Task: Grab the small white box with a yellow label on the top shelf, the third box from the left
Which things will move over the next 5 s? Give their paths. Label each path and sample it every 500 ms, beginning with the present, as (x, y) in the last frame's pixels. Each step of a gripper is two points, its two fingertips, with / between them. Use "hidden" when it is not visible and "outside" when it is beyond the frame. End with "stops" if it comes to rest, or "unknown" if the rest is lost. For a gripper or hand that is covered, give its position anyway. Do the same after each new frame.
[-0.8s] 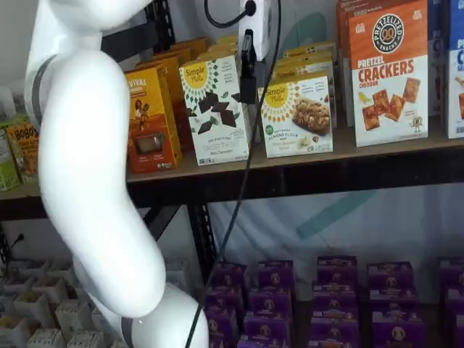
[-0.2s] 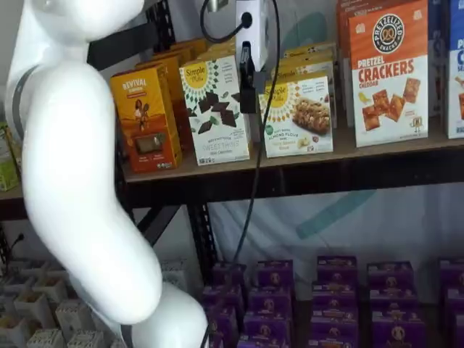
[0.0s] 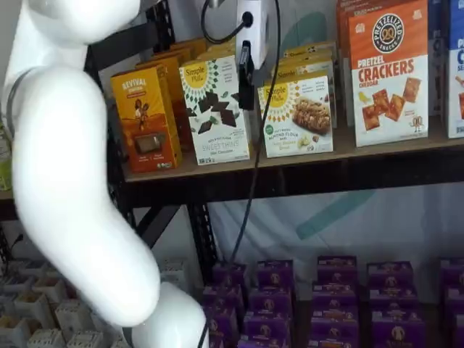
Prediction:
gripper: (247, 107)/(257, 83) (261, 96)/(269, 65) (272, 99)/(278, 72) (274, 104)/(280, 81) (277, 107)/(283, 88) (279, 112)/(284, 95) (279, 111)/(285, 96) (280, 110)/(284, 97) (281, 109)/(284, 98) stops

